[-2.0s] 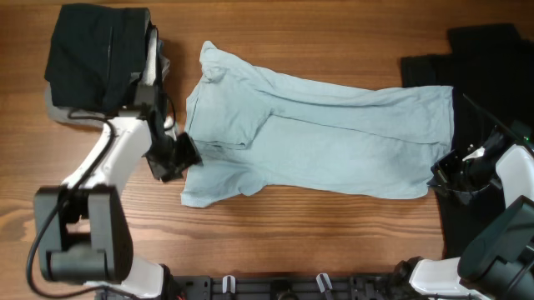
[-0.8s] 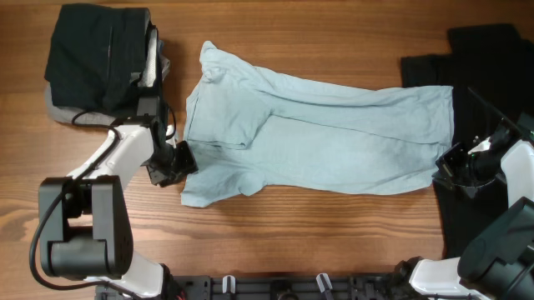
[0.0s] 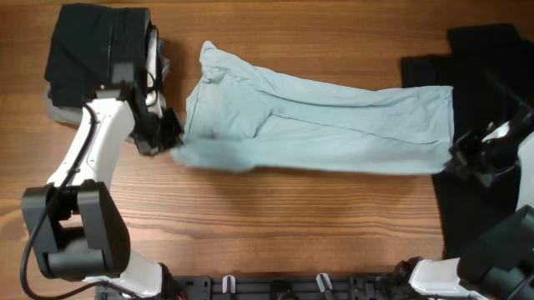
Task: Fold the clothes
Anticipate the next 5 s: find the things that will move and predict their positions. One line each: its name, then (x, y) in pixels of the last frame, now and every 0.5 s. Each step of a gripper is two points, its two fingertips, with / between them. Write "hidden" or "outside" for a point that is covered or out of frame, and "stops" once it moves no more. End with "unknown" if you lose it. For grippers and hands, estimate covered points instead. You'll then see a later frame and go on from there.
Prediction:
light blue t-shirt: (312, 124) (313, 110) (315, 108) (319, 110) (320, 111) (319, 112) (308, 127) (294, 145) stops
stack of folded dark and grey clothes: (103, 65) (103, 65) (103, 65) (103, 65) (103, 65) (103, 65) (101, 66) (98, 68) (94, 68) (90, 68) (73, 68)
robot's left gripper: (182, 144)/(182, 144) (195, 86)/(195, 86) (205, 72)/(205, 72) (204, 72)/(205, 72) (177, 109)/(200, 99) (197, 113)/(202, 111) (179, 170)/(180, 170) (157, 161)/(160, 159) (138, 81)/(138, 81) (146, 89)/(149, 88) (138, 104)/(152, 93)
robot's right gripper: (446, 165)/(446, 165) (459, 143)/(459, 143) (464, 141)/(465, 143) (454, 124)/(459, 133) (449, 118)/(463, 139) (449, 118)/(462, 138) (452, 127)/(466, 144) (459, 102)/(476, 120) (456, 101)/(473, 120) (456, 108)/(474, 126) (454, 115)/(473, 133)

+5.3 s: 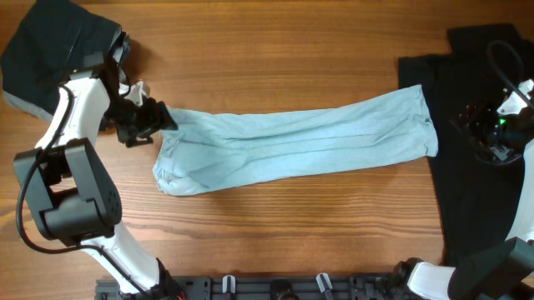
light blue t-shirt: (294, 145) (294, 145) (289, 149) (281, 143) (275, 138) (282, 137) (300, 133) (298, 132) (278, 133) stops
robot's left gripper: (155, 140)/(177, 128) (162, 150)/(183, 139) (168, 153)/(168, 152) (165, 112)/(165, 112) (164, 114)/(164, 113) (164, 114)/(164, 113) (150, 118)/(178, 109) (148, 113)/(179, 103) stops
robot's right gripper: (452, 118)/(471, 137) (452, 118)/(471, 137) (452, 118)/(471, 136) (452, 118)/(472, 136) (404, 127)/(419, 137) (374, 129)/(379, 131) (440, 110)/(441, 110) (368, 100)/(368, 100) (314, 115)/(319, 115) (353, 109)/(355, 109) (316, 131)/(319, 131)

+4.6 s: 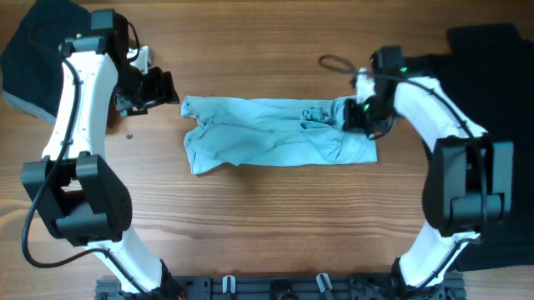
light blue t-shirt: (277, 133) (277, 133) (277, 133) (278, 133) (279, 133) (287, 133) (248, 126) (264, 131) stops
robot's left gripper: (149, 111)/(178, 102) (150, 111)/(178, 102) (150, 110)/(178, 101) (151, 112)/(186, 99) (172, 135)/(204, 122) (223, 139)/(230, 138) (211, 83)/(212, 83) (226, 109)/(267, 110) (176, 81)/(189, 75) stops
robot's right gripper: (343, 129)/(344, 129) (334, 121)/(336, 121) (291, 102)/(294, 102) (292, 162)/(292, 162) (335, 114)/(336, 114) (336, 115)/(337, 115) (336, 117)/(338, 117) (321, 106)/(332, 106) (263, 120)/(267, 118) (300, 105)/(307, 105) (277, 112)/(277, 112)

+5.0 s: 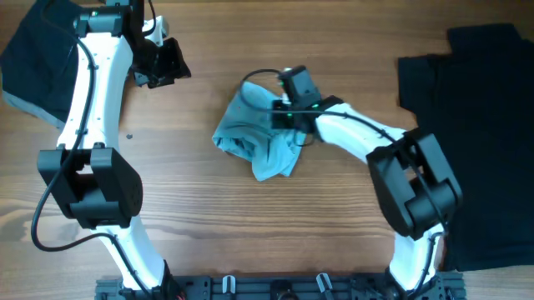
light blue t-shirt: (263, 129) (290, 123) (290, 123) (291, 125) (302, 130) (313, 133) (313, 133) (313, 133) (283, 104) (271, 92) (271, 92)
robot's left gripper: (176, 80)/(190, 74) (177, 77)/(192, 72) (190, 75)/(208, 71) (226, 88)/(241, 86) (252, 136)/(253, 135) (281, 126)/(282, 126) (269, 149)/(270, 149) (255, 123)/(265, 119) (278, 124)/(278, 124) (234, 93)/(260, 76) (227, 109)/(256, 94)
robot's right gripper: (277, 112)/(277, 112) (297, 116)/(306, 114) (297, 154)/(316, 156) (311, 158)/(311, 159) (342, 157)/(344, 157) (325, 125)/(327, 126) (323, 111)/(325, 112) (351, 94)/(355, 95) (353, 93)/(358, 94) (328, 95)/(337, 95) (296, 102)/(307, 102)

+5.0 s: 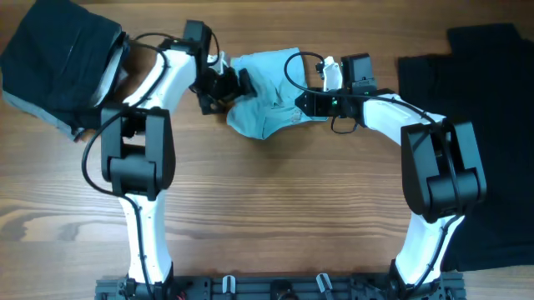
light blue t-shirt: (271, 92) (272, 93) (85, 0) (78, 53) (74, 60) stops
robot's left gripper: (227, 109)/(256, 94) (249, 102)/(250, 102) outside (48, 90)/(65, 58) (93, 116)/(149, 118) (89, 150)/(152, 156) stops
robot's right gripper: (296, 102)/(307, 102) (307, 105)/(317, 105) (331, 65)/(341, 66) (329, 65)/(338, 66) (361, 32)/(378, 26) (345, 127)/(384, 107) (343, 131)/(380, 112) (361, 120)/(393, 130) (367, 176)/(417, 151) (346, 170)/(389, 150) (345, 170)/(386, 153)

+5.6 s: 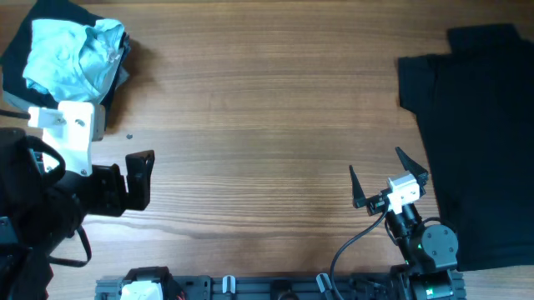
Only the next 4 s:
robot's left gripper: (89, 150)/(152, 156) (89, 150)/(152, 156) (118, 229)/(173, 236) (117, 231)/(172, 239) (95, 191)/(159, 201) (141, 151)/(191, 165) (156, 155)/(200, 168) stops

